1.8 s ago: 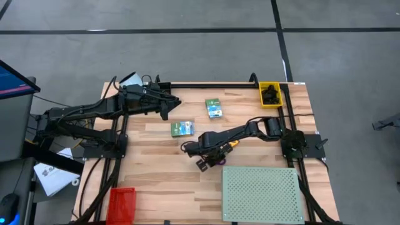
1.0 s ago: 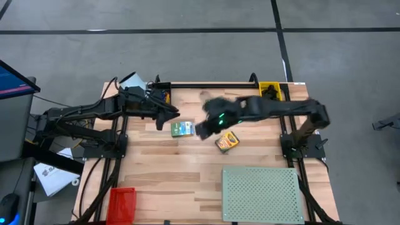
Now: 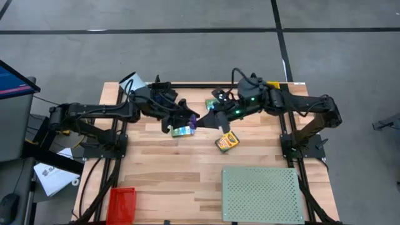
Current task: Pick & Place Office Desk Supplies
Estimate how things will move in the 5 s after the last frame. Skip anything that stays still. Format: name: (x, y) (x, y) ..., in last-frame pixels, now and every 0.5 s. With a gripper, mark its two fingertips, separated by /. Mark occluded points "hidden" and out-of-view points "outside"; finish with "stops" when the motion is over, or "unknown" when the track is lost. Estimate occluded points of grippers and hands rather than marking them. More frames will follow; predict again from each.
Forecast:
purple tape roll: (193, 122) (196, 130) (193, 129) (189, 129) (188, 128) (181, 119) (172, 108) (164, 103) hidden hidden hidden
robot's left gripper: (200, 116)/(196, 122) (194, 115)/(186, 121) (194, 120)/(186, 125) (193, 122)/(187, 126) (189, 126)/(188, 127) (188, 126)/(187, 127) (175, 110)/(175, 111) (165, 99)/(165, 99) (160, 94)/(160, 95) (158, 92)/(163, 94) (174, 99)/(177, 102)
robot's right gripper: (194, 126)/(194, 126) (199, 133)/(199, 133) (196, 132)/(196, 132) (190, 132)/(190, 132) (190, 131)/(190, 131) (190, 130)/(189, 128) (192, 129)/(194, 124) (191, 127)/(194, 122) (192, 124)/(194, 120) (196, 121)/(198, 116) (208, 126)/(214, 121)

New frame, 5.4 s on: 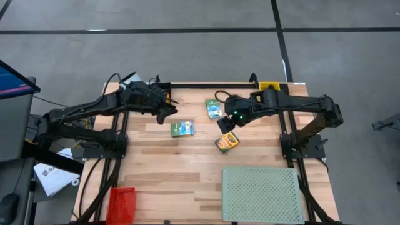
green and blue box: (182, 129) (182, 129) (182, 129) (182, 129) (182, 129) (179, 129) (179, 129) (176, 128) (174, 128) (176, 129) (178, 130)
robot's left gripper: (176, 107)/(178, 110) (179, 120)/(182, 125) (173, 113)/(175, 118) (167, 110)/(168, 115) (168, 110)/(169, 115) (168, 110)/(169, 114) (168, 110)/(169, 114) (168, 110)/(169, 114) (169, 109)/(169, 113) (169, 109)/(169, 113) (169, 112)/(169, 116)
robot's right gripper: (223, 125)/(231, 120) (201, 132)/(206, 131) (195, 129)/(201, 131) (190, 128)/(196, 130) (189, 128)/(195, 130) (185, 125)/(191, 127) (186, 127)/(191, 128) (182, 126)/(186, 127) (183, 126)/(186, 127) (183, 126)/(183, 126) (176, 128)/(176, 128)

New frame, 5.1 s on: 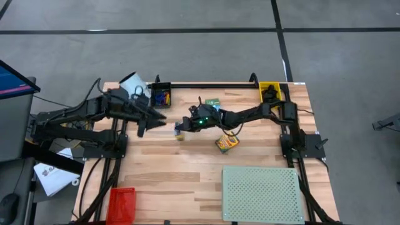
green and blue box: (179, 131) (184, 136) (188, 141) (192, 145) (194, 148) stops
robot's left gripper: (168, 117)/(167, 122) (159, 132)/(160, 139) (171, 137)/(174, 144) (174, 140)/(174, 150) (179, 146)/(177, 156) (177, 150)/(176, 158) (174, 151)/(176, 157) (177, 147)/(182, 147) (174, 143)/(179, 142) (182, 146)/(187, 145) (185, 145)/(189, 145)
robot's right gripper: (175, 128)/(175, 128) (183, 124)/(183, 124) (186, 126)/(186, 126) (192, 149)/(192, 149) (192, 156)/(192, 156) (191, 152)/(191, 152) (200, 149)/(200, 149) (203, 149)/(205, 147) (206, 142)/(210, 138) (211, 138)/(215, 134) (212, 137)/(216, 133)

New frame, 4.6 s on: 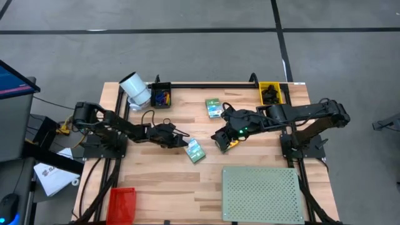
green and blue box: (194, 151) (196, 151) (195, 154) (181, 163) (160, 176) (144, 192) (133, 203) (126, 208) (122, 211) stops
robot's left gripper: (183, 146)/(188, 145) (186, 145)/(189, 145) (189, 149)/(189, 149) (179, 156)/(179, 156) (154, 174)/(154, 174) (140, 188)/(140, 188) (130, 199)/(130, 199) (121, 205)/(121, 205) (117, 207)/(117, 207) (119, 212)/(119, 212) (116, 214)/(116, 214)
robot's right gripper: (211, 137)/(215, 133) (212, 137)/(216, 133) (212, 136)/(217, 132) (212, 135)/(217, 131) (212, 133)/(216, 129) (212, 132)/(216, 128) (210, 130)/(215, 126) stops

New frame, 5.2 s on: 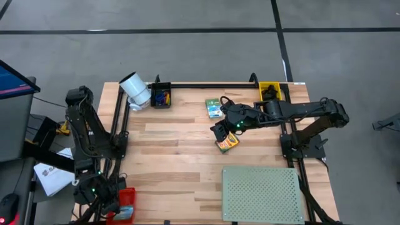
green and blue box: (123, 213) (123, 211) (124, 205) (125, 199) stops
robot's left gripper: (115, 215)/(115, 215) (112, 215)/(113, 219) (117, 213)/(117, 216) (139, 206)/(139, 208) (183, 144)/(183, 146) (203, 128)/(203, 132) (211, 119)/(211, 123) (213, 113)/(214, 117) (214, 116)/(214, 120) (215, 111)/(215, 113) (214, 113)/(214, 113)
robot's right gripper: (210, 128)/(215, 125) (210, 131)/(215, 127) (210, 131)/(215, 127) (211, 132)/(215, 128) (222, 139)/(227, 135) (232, 139)/(237, 135) (240, 131)/(246, 128) (241, 130)/(246, 129) (242, 131)/(248, 130) (244, 136)/(250, 134) (244, 136)/(250, 134)

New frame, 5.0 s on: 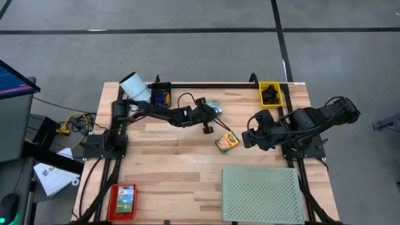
green and blue box: (213, 108) (190, 121) (162, 143) (135, 177) (122, 206) (126, 218) (130, 215) (130, 213) (124, 213) (123, 210) (123, 203)
robot's left gripper: (214, 113)/(214, 113) (198, 115)/(198, 115) (161, 139)/(161, 139) (136, 173)/(136, 173) (119, 204)/(119, 204) (125, 217)/(125, 217) (130, 213)/(130, 213) (129, 210)/(129, 210) (124, 211)/(124, 212) (119, 199)/(120, 202) (123, 197)/(123, 198)
robot's right gripper: (244, 136)/(250, 134) (243, 132)/(249, 129) (237, 128)/(242, 125) (235, 127)/(241, 124) (235, 127)/(241, 124) (235, 127)/(241, 124) (234, 128)/(239, 126) (233, 131)/(239, 128) (224, 138)/(229, 135) stops

